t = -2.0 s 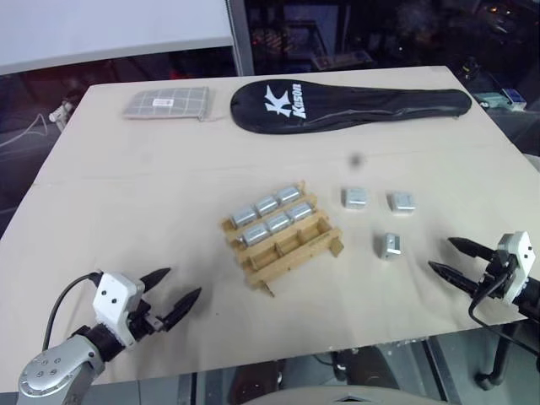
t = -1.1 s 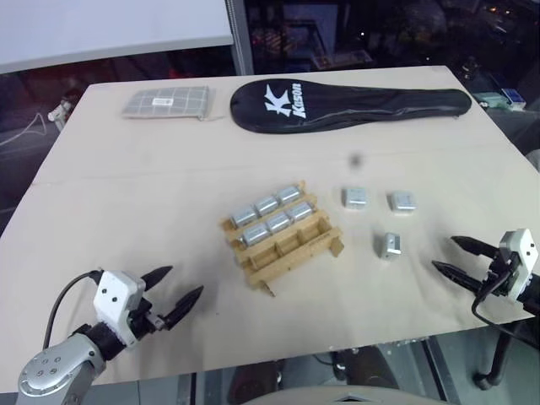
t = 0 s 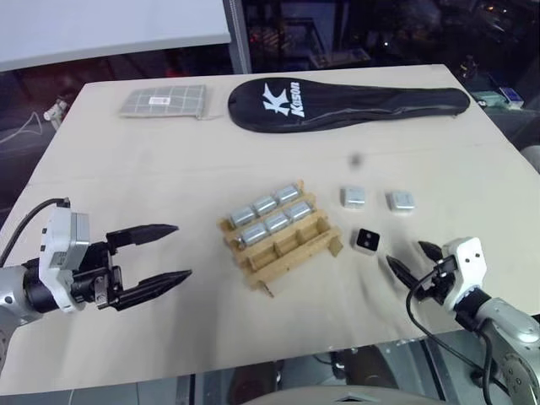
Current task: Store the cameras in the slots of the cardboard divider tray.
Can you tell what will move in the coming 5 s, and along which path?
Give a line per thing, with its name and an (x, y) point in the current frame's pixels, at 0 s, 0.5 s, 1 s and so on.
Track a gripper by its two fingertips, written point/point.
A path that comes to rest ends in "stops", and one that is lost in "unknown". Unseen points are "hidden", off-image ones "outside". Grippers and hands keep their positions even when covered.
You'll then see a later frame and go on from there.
small silver camera: (367, 241) (367, 241) (364, 237) (365, 235) (342, 220) (291, 206) (273, 217) (273, 224) (266, 247) (263, 247) (271, 247)
left gripper: (179, 228)/(192, 272) (181, 231)/(194, 276) (178, 239)/(190, 286) (178, 238)/(192, 282) (213, 223)/(230, 257) (268, 207)/(282, 230) (277, 208)/(288, 226) (279, 214)/(286, 224) (268, 241)/(279, 252) (265, 241)/(276, 252) (273, 240)/(284, 250)
right gripper: (418, 241)/(386, 256) (408, 235)/(386, 262) (376, 221)/(366, 253) (368, 223)/(359, 252) (342, 206)/(336, 231) (287, 187)/(286, 218) (268, 197)/(272, 231) (270, 201)/(278, 242) (350, 195)/(340, 245) (416, 242)/(420, 287) (423, 237)/(427, 281)

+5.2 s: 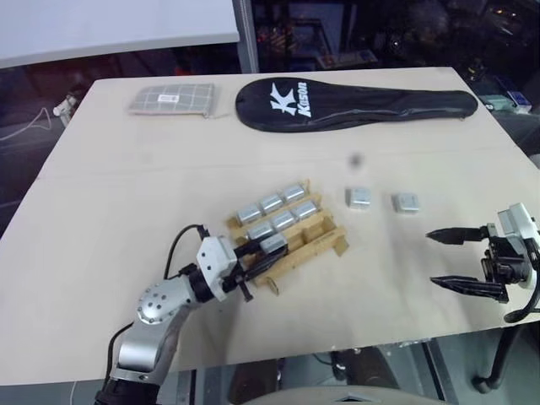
small silver camera: (274, 246) (275, 249) (275, 252) (271, 252) stops
small silver camera: (408, 202) (409, 204) (410, 204) (409, 204) (406, 202) (404, 201) (396, 187) (363, 185) (318, 197) (294, 207) (286, 221)
left gripper: (276, 239)/(288, 250) (277, 238)/(288, 253) (278, 238)/(286, 257) (273, 223)/(289, 258) (247, 207)/(262, 251) (214, 201)/(221, 251) (237, 187)/(248, 232) (269, 183)/(281, 215) (294, 190)/(303, 205) (299, 201)/(307, 209) (290, 216)/(299, 226)
right gripper: (425, 235)/(429, 279) (425, 236)/(427, 280) (424, 238)/(426, 282) (428, 226)/(424, 268) (428, 202)/(412, 232) (414, 187)/(388, 200) (398, 175)/(376, 189) (361, 170)/(347, 192) (306, 180)/(304, 209) (317, 190)/(314, 228) (385, 217)/(375, 261)

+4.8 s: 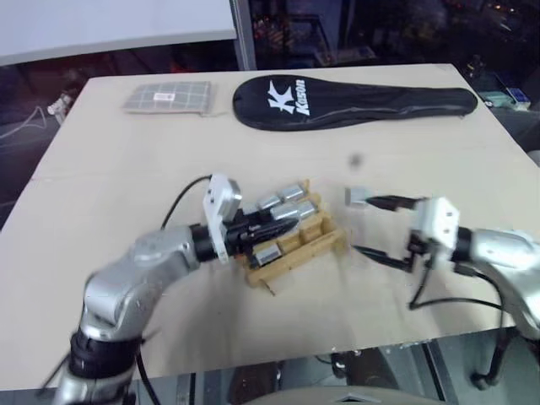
small silver camera: (285, 216) (288, 230) (293, 228) (292, 230) (294, 235) (294, 241) (292, 241) (289, 242) stops
small silver camera: (359, 197) (358, 197) (359, 197) (359, 197) (359, 199) (359, 200) (357, 198) (355, 197) (350, 196) (353, 193) (339, 186)
left gripper: (290, 212)/(299, 221) (289, 222)/(299, 235) (294, 219)/(304, 234) (293, 221)/(304, 236) (294, 225)/(305, 241) (293, 215)/(311, 251) (286, 222)/(301, 262) (212, 211)/(217, 259) (202, 213)/(209, 262) (205, 210)/(214, 256) (263, 178)/(278, 201)
right gripper: (364, 200)/(352, 246) (417, 242)/(410, 283) (417, 239)/(407, 280) (417, 237)/(406, 278) (417, 234)/(406, 275) (417, 234)/(406, 275) (417, 230)/(405, 270) (389, 186)/(360, 203) (359, 188)/(332, 202) (361, 184)/(338, 193) (339, 170)/(329, 197)

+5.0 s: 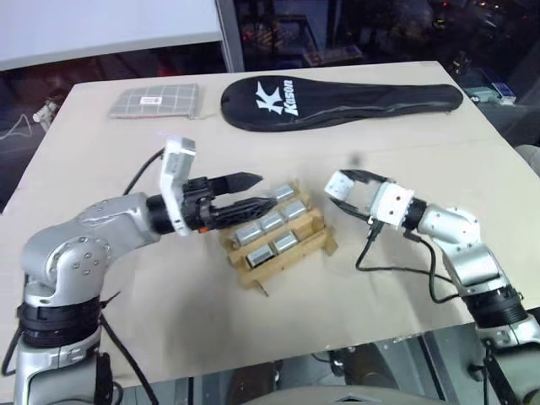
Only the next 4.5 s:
small silver camera: (260, 256) (262, 256) (262, 256) (263, 255) (270, 255) stops
small silver camera: (285, 242) (287, 242) (287, 242) (289, 242) (295, 241) (295, 241) (295, 241) (298, 240) hidden hidden
small silver camera: (339, 186) (304, 193) (288, 203) (291, 201) (307, 196) (314, 206) (319, 212) (324, 212) (325, 219) (324, 220)
left gripper: (263, 178)/(278, 201) (284, 181)/(298, 202) (289, 186)/(299, 205) (294, 190)/(302, 200) (309, 188)/(318, 199) (316, 197)/(325, 209) (321, 203)/(330, 215) (326, 202)/(335, 215) (327, 210)/(337, 222) (326, 210)/(335, 223)
right gripper: (339, 170)/(329, 197) (296, 175)/(298, 207) (280, 186)/(284, 219) (302, 187)/(303, 226) (400, 201)/(387, 246) (435, 230)/(433, 279) (456, 244)/(460, 295) stops

